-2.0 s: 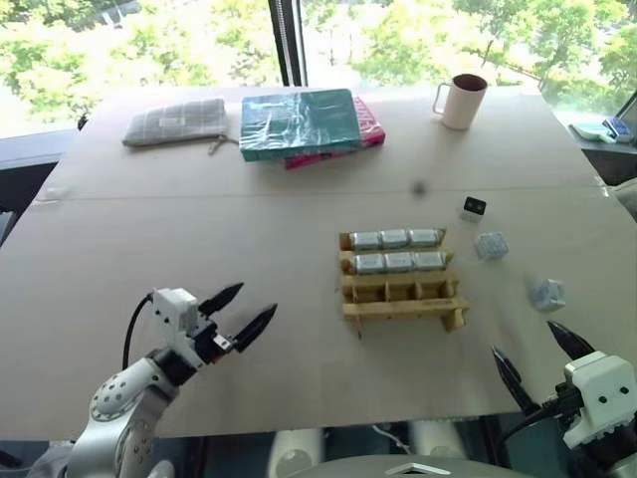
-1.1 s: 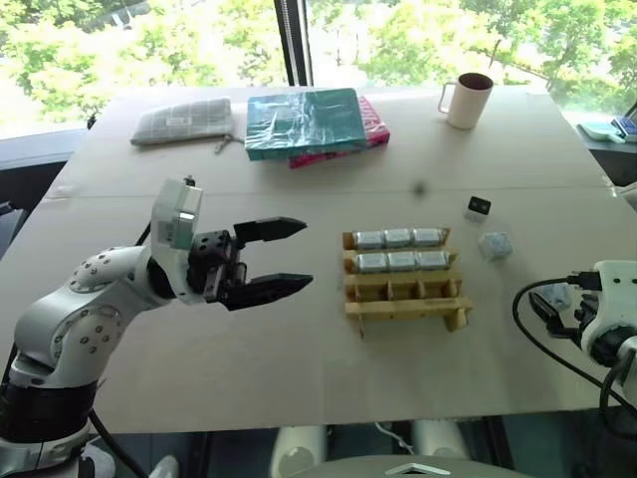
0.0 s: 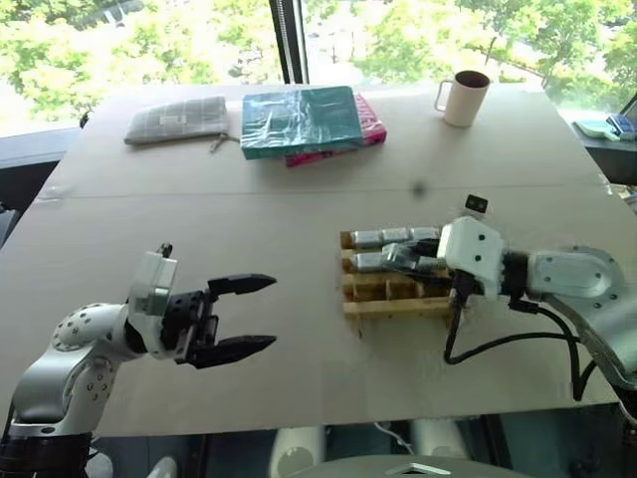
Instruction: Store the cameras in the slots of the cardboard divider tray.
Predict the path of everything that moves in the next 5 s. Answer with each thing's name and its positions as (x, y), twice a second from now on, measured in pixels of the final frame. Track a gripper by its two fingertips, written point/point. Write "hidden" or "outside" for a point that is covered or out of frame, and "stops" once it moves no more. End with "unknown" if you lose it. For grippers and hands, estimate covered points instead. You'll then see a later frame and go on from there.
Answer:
silver wrapped camera: (399, 257) (365, 286) (371, 290) (365, 286) (364, 286) (364, 286) (365, 287) stops
silver wrapped camera: (492, 243) (489, 242) (489, 243) (488, 242) (487, 242) (493, 240) (435, 209) (397, 202) (387, 202) (378, 200) (374, 198)
left gripper: (277, 281)/(277, 339) (274, 283)/(276, 341) (279, 279)/(283, 337) (288, 278)/(293, 340) (298, 288)/(307, 364) (293, 273)/(311, 343) (324, 196)/(354, 221) (334, 203)/(354, 214) (338, 203)/(351, 210) (360, 183)/(379, 186) (374, 187)/(384, 190)
right gripper: (385, 265)/(403, 244) (362, 297)/(367, 271) (368, 302)/(374, 274) (383, 308)/(389, 257) (454, 265)/(486, 238) (478, 245)/(504, 229) (423, 222)/(440, 191) (387, 220)/(401, 183) (376, 219)/(391, 182) (366, 217)/(381, 180) (359, 215)/(374, 178)

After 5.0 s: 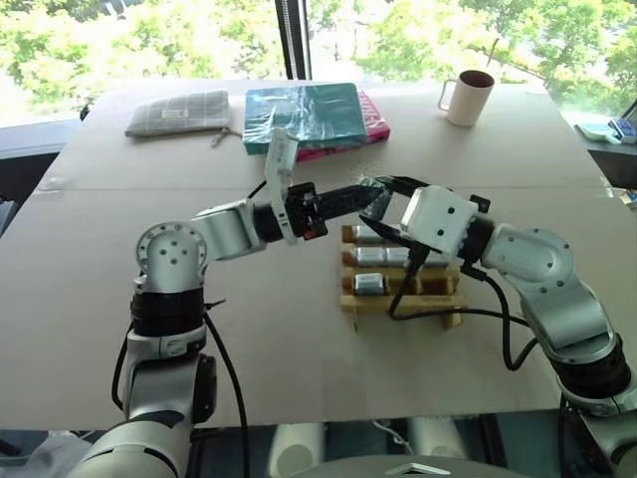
silver wrapped camera: (374, 198) (391, 202) (405, 241) (412, 270) (406, 273) (402, 280) (398, 277) stops
black and silver camera: (478, 208) (481, 209) (479, 208) (480, 208) (479, 208) (482, 208) (473, 206) (472, 205) (472, 201) (473, 193) (429, 207)
left gripper: (374, 187)/(384, 190) (389, 187)/(403, 200) (408, 225)/(419, 243) (418, 254)/(426, 274) (412, 257)/(417, 279) (416, 254)/(418, 294) (361, 190)/(379, 218) (306, 215)/(325, 251) (305, 217)/(326, 253) (325, 204)/(348, 236) (389, 200)/(409, 212)
right gripper: (359, 215)/(374, 178) (421, 243)/(457, 196) (463, 287)/(489, 231) (484, 324)/(510, 265) (484, 320)/(511, 262) (486, 313)/(515, 258) (469, 242)/(510, 213) (459, 212)/(496, 203) (459, 202)/(486, 194) (461, 200)/(482, 182) (409, 221)/(423, 186)

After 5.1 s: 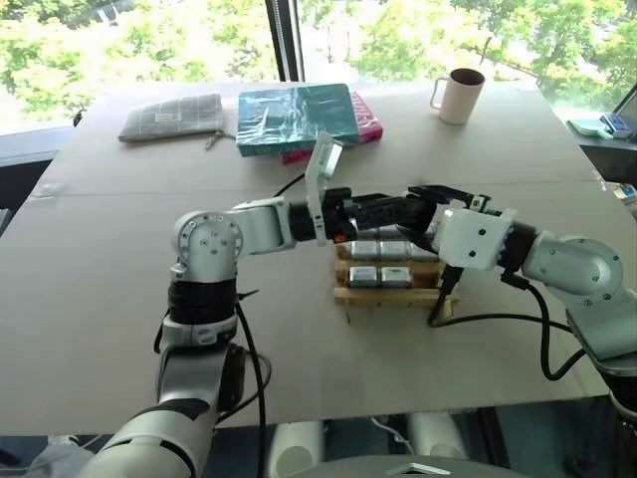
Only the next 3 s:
black and silver camera: (418, 211) (410, 205) (422, 233) (432, 261) (435, 272) stops
left gripper: (404, 199)/(423, 207) (407, 202)/(417, 210) (419, 226)/(426, 241) (431, 251)/(436, 273) (435, 260)/(439, 284) (438, 263)/(441, 286) (441, 260)/(442, 282)
right gripper: (396, 226)/(408, 188) (392, 225)/(401, 181) (441, 262)/(460, 211) (494, 298)/(519, 242) (499, 311)/(527, 254) (509, 319)/(537, 262) (513, 321)/(540, 265)

